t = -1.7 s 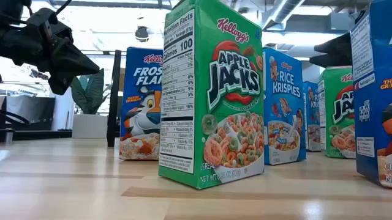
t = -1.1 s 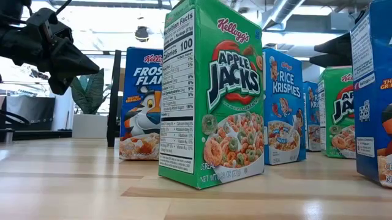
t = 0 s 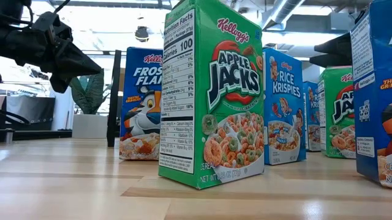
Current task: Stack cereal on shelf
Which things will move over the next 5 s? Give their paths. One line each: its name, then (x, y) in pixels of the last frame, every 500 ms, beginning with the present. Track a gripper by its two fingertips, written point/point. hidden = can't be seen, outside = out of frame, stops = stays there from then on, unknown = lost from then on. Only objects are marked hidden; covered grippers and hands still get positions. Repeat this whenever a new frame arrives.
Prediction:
robot's left gripper: (99, 69)/(99, 69) (100, 70)/(101, 69) (103, 42)/(103, 41) outside outside outside outside outside outside outside outside
robot's right gripper: (309, 60)/(305, 71) (306, 67)/(305, 70) (306, 46)/(305, 66) (313, 2)/(310, 24) outside outside outside (292, 26)/(290, 32) (283, 67)/(280, 73) (277, 91)/(274, 97) (262, 98)/(262, 102)

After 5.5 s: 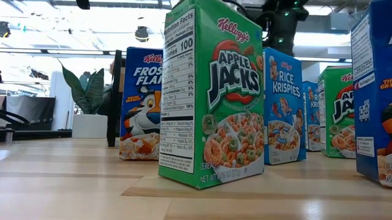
blue Frosted Flakes box: hidden hidden hidden hidden hidden hidden (246, 1) (220, 9) (176, 23) (169, 51) (166, 53)
robot's right gripper: (264, 111)/(264, 113) (266, 103)/(269, 107) (267, 88)/(270, 94) (265, 104)/(269, 106) (267, 105)/(269, 106) (269, 98)/(269, 100) (269, 35)/(266, 43) (223, 5)/(220, 11) (188, 25)/(183, 27) (176, 39)/(173, 37) (175, 41)/(172, 40)

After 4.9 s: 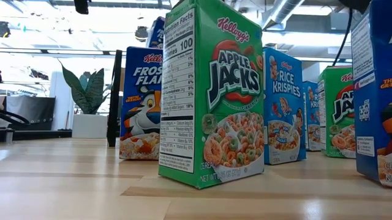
blue Frosted Flakes box: (167, 51) (164, 58) (163, 63) (163, 65) (163, 71) (164, 73) (163, 73) (162, 73) stops
robot's right gripper: (176, 41)/(173, 40) (172, 51)/(169, 49) (171, 51)/(167, 50) (172, 53)/(168, 51) (174, 56)/(170, 53) (187, 34)/(185, 37) (179, 53)/(179, 53) (172, 63)/(172, 63) (169, 59)/(169, 59) (199, 45)/(198, 46) outside

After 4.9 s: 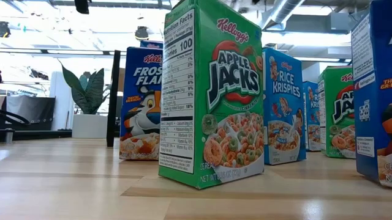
blue Frosted Flakes box: (388, 95) (388, 95) (388, 95) (388, 95) (388, 95) (388, 95) (388, 95) (388, 95) (388, 95) (388, 95) (387, 86)
robot's left gripper: outside outside outside outside outside outside outside outside outside stops
robot's right gripper: outside/(253, 8) outside outside outside outside outside outside/(368, 43) outside outside outside outside

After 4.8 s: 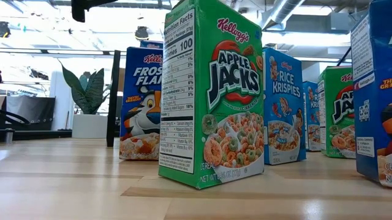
blue Frosted Flakes box: (388, 95) (386, 73) (343, 38) (255, 3) (193, 0) (168, 12) (170, 45) (172, 50) (172, 56) (170, 60) (170, 61)
light blue Rice Krispies box: (279, 107) (279, 107) (272, 110) (255, 125) (245, 141) stops
robot's right gripper: outside outside outside/(375, 5) outside/(275, 13) outside (183, 23)/(177, 25) (182, 35)/(176, 36) (181, 39)/(174, 39) (178, 37)/(172, 39) (176, 34)/(171, 35) (193, 3)/(187, 11)

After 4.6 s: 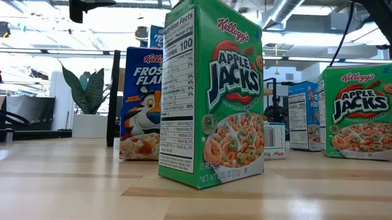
blue Frosted Flakes box: (170, 61) (170, 61) (170, 61) (169, 61) (164, 63) stops
robot's right gripper: (179, 29)/(174, 31) (188, 13)/(184, 18) (176, 45)/(176, 46) (175, 62)/(175, 62) (168, 64)/(168, 65) (171, 68)/(171, 68) (208, 25)/(202, 34) (193, 9)/(188, 30) outside/(181, 24) (177, 2)/(171, 30) (169, 10)/(165, 33)

